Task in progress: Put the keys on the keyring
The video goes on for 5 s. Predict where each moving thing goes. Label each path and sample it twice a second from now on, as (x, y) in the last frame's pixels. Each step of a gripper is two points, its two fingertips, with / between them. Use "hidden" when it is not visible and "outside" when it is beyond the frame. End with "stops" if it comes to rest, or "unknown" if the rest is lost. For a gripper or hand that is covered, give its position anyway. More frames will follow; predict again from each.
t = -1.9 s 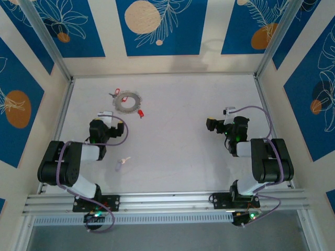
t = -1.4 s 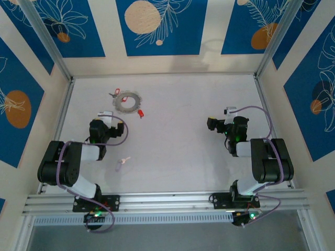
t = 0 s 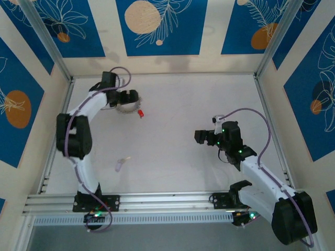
large metal keyring disc with red-tagged keys: (127, 102) (127, 102) (159, 129) (169, 139) (175, 145) stops
robot's left gripper: (121, 102)/(136, 99) (135, 107)/(149, 105) (166, 131)/(181, 134) (151, 116)/(168, 119) (116, 143)/(133, 142) stops
robot's right gripper: (198, 131)/(214, 129) (201, 131)/(218, 130) (206, 133)/(222, 138) (197, 134)/(206, 138) (168, 145)/(175, 147) (171, 146)/(177, 149) (169, 145)/(176, 148) (172, 146)/(178, 148) (170, 147)/(176, 149) (164, 149)/(170, 151) (168, 151)/(169, 152)

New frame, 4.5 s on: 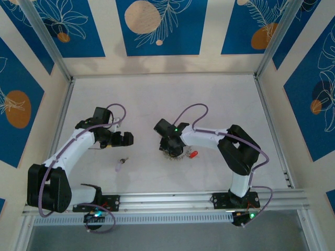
large metal keyring disc with red-tagged keys: (175, 145) (175, 145) (176, 144) (177, 142) (175, 143) (171, 146) (167, 149) (166, 150) (165, 152) stops
robot's left gripper: (114, 144)/(131, 142) (114, 144)/(131, 142) (118, 140)/(134, 139) (128, 126)/(137, 134) (142, 131)/(146, 141) (159, 138)/(160, 147) (166, 139)/(166, 146) (166, 143)/(166, 143) (164, 143)/(164, 143) (162, 146)/(162, 146) (162, 147)/(162, 147)
robot's right gripper: (164, 149)/(170, 151) (168, 151)/(169, 152) (169, 150)/(169, 150) (172, 135)/(173, 135) (170, 141)/(170, 141) (166, 144)/(166, 143) (165, 143)/(165, 143) (165, 144)/(166, 141) (171, 147)/(172, 143) (169, 145)/(169, 143) (168, 147)/(168, 143)

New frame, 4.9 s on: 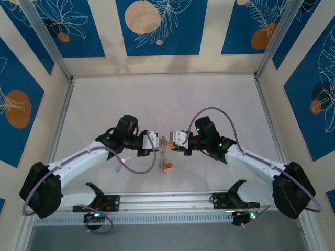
robot's left gripper: (162, 147)/(162, 147) (162, 147)/(162, 147) (163, 146)/(163, 146) (163, 146)/(163, 146) (162, 141)/(163, 147) (160, 143)/(160, 149) (161, 147)/(162, 152) (161, 152)/(161, 158) (157, 144)/(158, 151) (160, 143)/(161, 149) (161, 144)/(162, 149)
robot's right gripper: (168, 145)/(168, 143) (164, 152)/(164, 143) (166, 148)/(166, 144) (164, 147)/(164, 146) (166, 148)/(166, 148) (166, 148)/(166, 147) (166, 147)/(166, 147) (167, 142)/(167, 142) (167, 145)/(167, 144) (164, 146)/(165, 145) (164, 146)/(164, 146)

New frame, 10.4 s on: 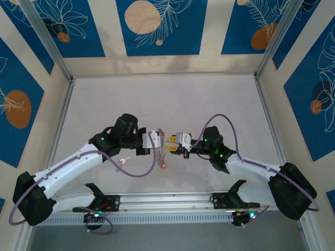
large metal keyring disc with red-tagged keys: (161, 148) (161, 151) (160, 150) (160, 150) (161, 151) (162, 153) stops
robot's left gripper: (160, 142)/(160, 142) (159, 144)/(159, 144) (159, 145)/(159, 145) (159, 145)/(159, 145) (157, 139)/(157, 148) (124, 122)/(140, 135) (111, 132)/(129, 132) (129, 129)/(138, 133) (155, 139)/(156, 149) (162, 141)/(161, 149) (162, 142)/(161, 147)
robot's right gripper: (166, 146)/(167, 141) (163, 147)/(163, 144) (161, 147)/(162, 143) (161, 146)/(161, 144) stops

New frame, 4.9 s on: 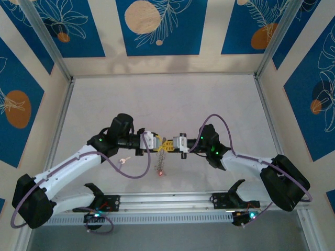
large metal keyring disc with red-tagged keys: (162, 155) (162, 153) (162, 152) (162, 151) (163, 149) (163, 150) (163, 152) (163, 152) (163, 150) (159, 146) (151, 140)
robot's left gripper: (162, 142)/(162, 147) (161, 144)/(161, 147) (162, 143)/(161, 147) (162, 144)/(162, 144) (162, 142)/(162, 142) (162, 141)/(162, 143) (161, 141)/(161, 146) (162, 141)/(162, 145) (162, 141)/(162, 144) (162, 142)/(162, 142) (147, 131)/(147, 131)
robot's right gripper: (162, 146)/(162, 146) (162, 146)/(162, 145) (162, 145)/(162, 145) (163, 144)/(163, 141) (164, 146)/(164, 140) (164, 142)/(164, 141) (164, 145)/(164, 144) (163, 144)/(163, 143) (163, 143)/(164, 142) (166, 143)/(167, 135) (167, 151)/(168, 139)

